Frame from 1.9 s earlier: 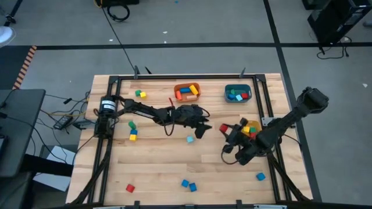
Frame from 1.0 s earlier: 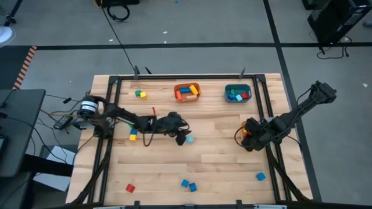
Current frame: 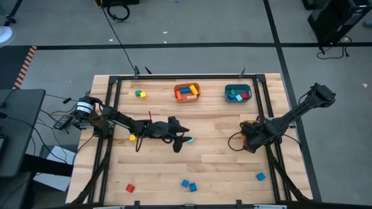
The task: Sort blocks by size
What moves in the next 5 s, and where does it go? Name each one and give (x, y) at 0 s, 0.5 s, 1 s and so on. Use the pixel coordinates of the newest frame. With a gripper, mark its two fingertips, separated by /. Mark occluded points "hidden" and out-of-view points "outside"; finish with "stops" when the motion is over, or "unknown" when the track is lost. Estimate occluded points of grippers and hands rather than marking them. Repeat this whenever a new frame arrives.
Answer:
robot's left gripper: (190, 130)/(192, 138) (190, 132)/(192, 139) (184, 134)/(186, 142) (175, 133)/(177, 142) (174, 136)/(176, 145) stops
robot's right gripper: (248, 137)/(251, 131) (245, 136)/(248, 131) (235, 141)/(238, 137) (224, 151)/(225, 150) (232, 173)/(232, 173) (252, 177)/(254, 175) (256, 178)/(264, 170) (258, 184)/(264, 175) (259, 183)/(262, 178) (246, 154)/(249, 150) (250, 140)/(254, 136)

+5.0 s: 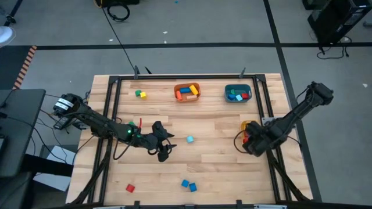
robot's left gripper: (174, 136)/(177, 145) (174, 136)/(177, 145) (174, 136)/(177, 145) (175, 141)/(176, 151) (174, 139)/(175, 150) (149, 109)/(155, 116) (138, 91)/(145, 96) (133, 89)/(139, 94) (135, 90)/(139, 96) (135, 90)/(139, 96) (136, 90)/(138, 93)
robot's right gripper: (250, 140)/(254, 136) (249, 137)/(257, 130) (242, 133)/(248, 127) (220, 135)/(224, 129) (216, 143)/(220, 136) (215, 144)/(220, 138) (215, 144)/(219, 137) (215, 144)/(219, 137) (214, 142)/(218, 136) (214, 139)/(218, 133) (213, 137)/(218, 132)

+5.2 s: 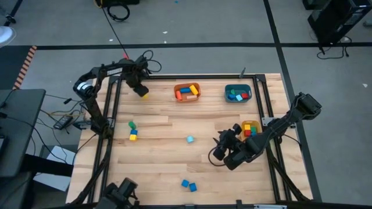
green cube: hidden hidden (176, 105) (191, 115) (197, 128) (197, 133) (196, 137) stops
robot's left gripper: (135, 89)/(137, 92) (142, 90)/(145, 93) (172, 104)/(174, 107) (190, 115)/(192, 119) (199, 126)/(200, 131) (198, 135)/(197, 140) (196, 135)/(196, 140) (195, 139)/(194, 144) (195, 139)/(194, 143) (195, 139)/(194, 143) (196, 135)/(195, 141)
robot's right gripper: (214, 138)/(218, 132) (217, 139)/(221, 133) (223, 142)/(227, 136) (223, 138)/(226, 133) (218, 130)/(218, 128) (216, 124)/(217, 122) (204, 137)/(205, 130) (194, 142)/(193, 135) stops

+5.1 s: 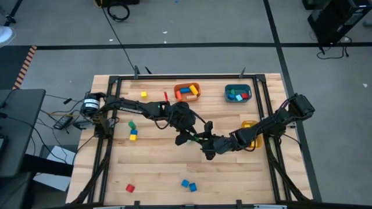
green cube: (196, 138) (207, 133) hidden hidden hidden hidden hidden hidden (238, 92) stops
robot's left gripper: (196, 133)/(195, 139) (192, 125)/(192, 132) (180, 120)/(181, 126) (173, 125)/(173, 131) (172, 128)/(173, 135) (170, 130)/(171, 138) (169, 133)/(171, 139) (169, 138)/(171, 144) (169, 151)/(168, 158) (168, 150)/(168, 159) (152, 152)/(151, 162)
robot's right gripper: (194, 139)/(194, 136) (207, 134)/(208, 130) (218, 114)/(221, 111) (232, 94)/(235, 93) (233, 93)/(238, 92) (230, 96)/(234, 95) (225, 104)/(229, 102) (215, 121)/(218, 118) (212, 132)/(214, 129) (210, 140)/(212, 136) (209, 140)/(211, 137)

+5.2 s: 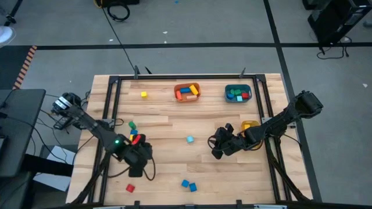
red cube: (130, 188) hidden hidden hidden hidden hidden hidden hidden (201, 142) (197, 143) (193, 144)
robot's left gripper: (148, 152)/(147, 163) (135, 164)/(135, 176) (133, 178)/(131, 190) (133, 181)/(130, 192) (132, 182)/(129, 193) (133, 185)/(130, 192) (135, 183)/(133, 189) (158, 159)/(157, 165) (198, 143)/(197, 149) (195, 141)/(193, 147) (194, 141)/(193, 147)
robot's right gripper: (209, 140)/(211, 136) (209, 139)/(211, 135) (209, 138)/(211, 134) (209, 138)/(211, 134) (208, 138)/(211, 134) (208, 138)/(211, 134) (208, 138)/(210, 134) (208, 138)/(210, 134) (218, 129)/(220, 126) (217, 138)/(219, 134) (207, 144)/(208, 140)

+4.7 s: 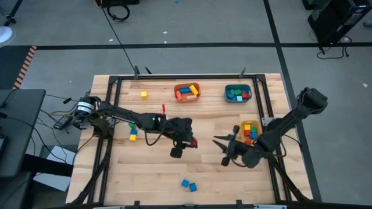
red cube: (194, 143) (192, 145) (192, 146) (191, 147) (192, 147) (193, 147) (200, 140) (217, 122) (231, 104) (235, 91) hidden
robot's left gripper: (195, 141)/(194, 146) (194, 142)/(193, 148) (192, 143)/(190, 148) (193, 145)/(191, 150) (193, 146)/(191, 152) (194, 143)/(192, 149) (196, 138)/(194, 147) (197, 137)/(196, 145) (185, 129)/(185, 137) (183, 128)/(183, 136) (183, 126)/(183, 134)
robot's right gripper: (213, 140)/(214, 136) (201, 145)/(202, 140) (194, 153)/(192, 146) (192, 149)/(189, 143) (191, 149)/(189, 146) (191, 148)/(190, 145) (199, 148)/(197, 144) (214, 133)/(216, 129) (233, 104)/(236, 102) (234, 93)/(237, 93) (230, 93)/(234, 92)

